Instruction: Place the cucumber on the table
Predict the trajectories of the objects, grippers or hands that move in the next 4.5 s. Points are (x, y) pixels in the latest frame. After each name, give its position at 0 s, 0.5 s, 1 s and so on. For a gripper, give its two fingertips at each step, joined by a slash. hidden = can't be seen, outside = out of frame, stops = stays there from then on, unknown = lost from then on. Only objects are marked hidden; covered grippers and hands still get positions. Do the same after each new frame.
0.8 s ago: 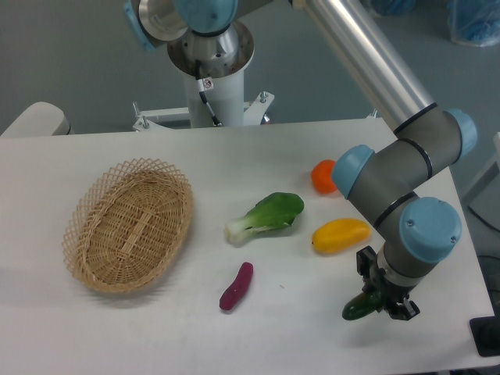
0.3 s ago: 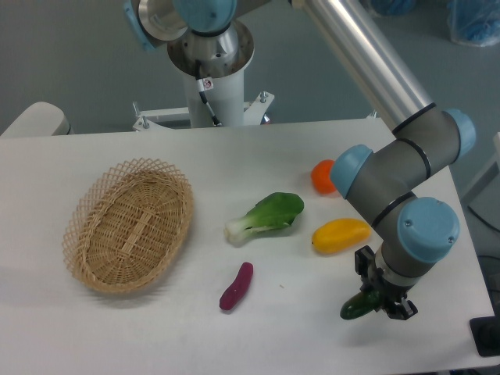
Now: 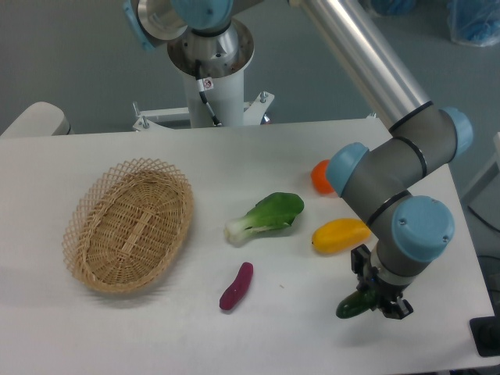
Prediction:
dark green cucumber: (374, 298) (352, 276) (322, 222) (293, 192) (265, 162) (253, 166) stops
gripper: (376, 302)/(366, 288) (354, 283)/(344, 269) (320, 226)/(313, 213) (283, 184)/(278, 172) (262, 170)/(258, 158) (252, 174)/(246, 157) (253, 184)/(242, 154) (264, 194)/(251, 159) (310, 225)/(292, 189) (355, 271)/(335, 231)

